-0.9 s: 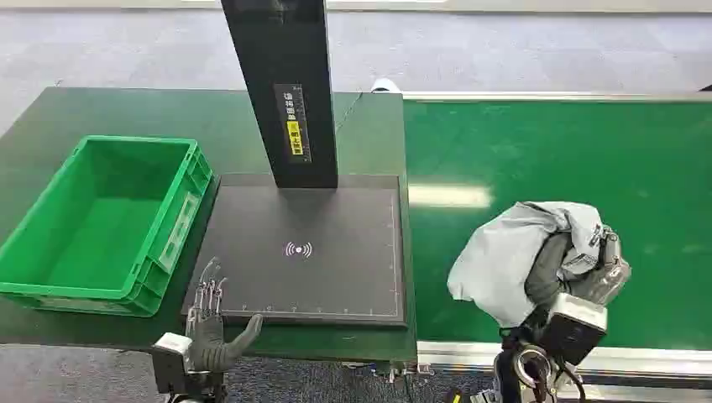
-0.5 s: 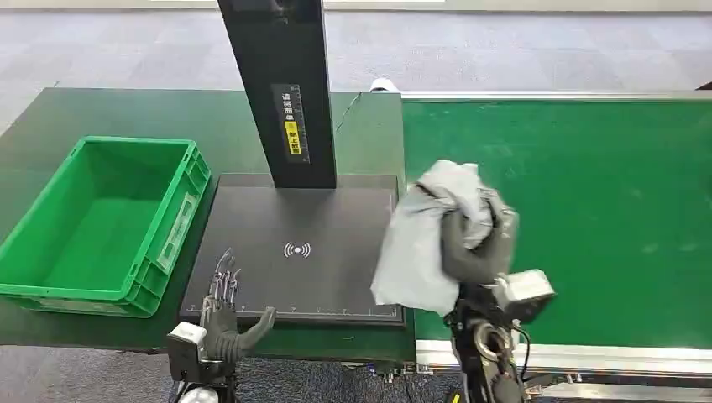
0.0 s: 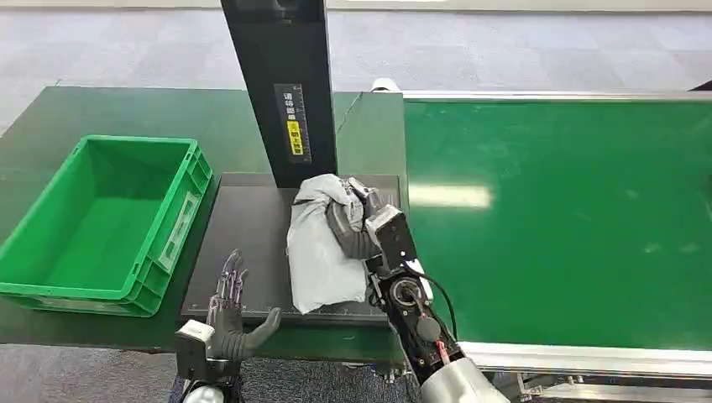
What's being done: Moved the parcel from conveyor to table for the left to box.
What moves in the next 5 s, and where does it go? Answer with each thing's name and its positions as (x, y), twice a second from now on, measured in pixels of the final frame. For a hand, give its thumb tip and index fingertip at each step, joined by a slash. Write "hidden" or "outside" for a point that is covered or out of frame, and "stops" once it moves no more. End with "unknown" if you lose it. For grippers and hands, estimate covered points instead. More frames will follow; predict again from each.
white plastic parcel with red print: (327, 242) (293, 248) (263, 255) (255, 261) (254, 263) (254, 263) (241, 251) (230, 242) (225, 244) (216, 247) (200, 139)
white plastic parcel with red print: hidden hidden (709, 196) (707, 202) (704, 208) (701, 215) (698, 219) (696, 223) (693, 226) stops
left robot hand: (276, 311)/(245, 271) (260, 307)/(213, 263) (238, 301)/(174, 255) (175, 278)/(97, 235) (218, 264)/(156, 215) (328, 286)/(308, 226) (334, 265)/(332, 214) (316, 244)/(322, 204) (308, 233)/(307, 212) (293, 215)/(278, 203) (196, 67)/(176, 47)
right robot hand: (332, 206)/(352, 181) (338, 235)/(371, 189) (347, 260)/(390, 196) (369, 265)/(415, 199) (383, 263)/(431, 198) (387, 248)/(436, 185) (373, 239)/(417, 174) (358, 234)/(400, 168) (354, 234)/(394, 166) (353, 235)/(394, 166) (362, 250)/(400, 184)

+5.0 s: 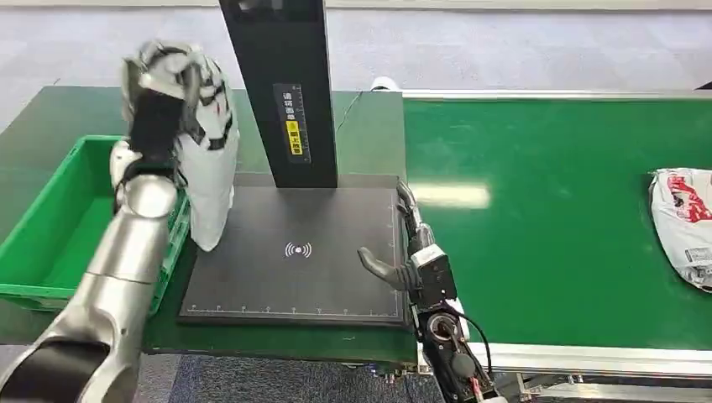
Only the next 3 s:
white plastic parcel with red print: (200, 139) (132, 93) (65, 47) (80, 178) (89, 208) (115, 203) (131, 200)
white plastic parcel with red print: (689, 229) (686, 229) (684, 229) (680, 230) (674, 230) (668, 230) (664, 230)
left robot hand: (196, 67)/(176, 47) outside outside (80, 104)/(53, 87) (76, 165)/(53, 150) (82, 122)/(40, 95) (86, 97)/(32, 62)
right robot hand: (362, 250)/(400, 184) (367, 253)/(407, 186) (372, 256)/(413, 188) (376, 257)/(417, 188) (377, 269)/(419, 200) (377, 265)/(420, 198) (377, 263)/(421, 197)

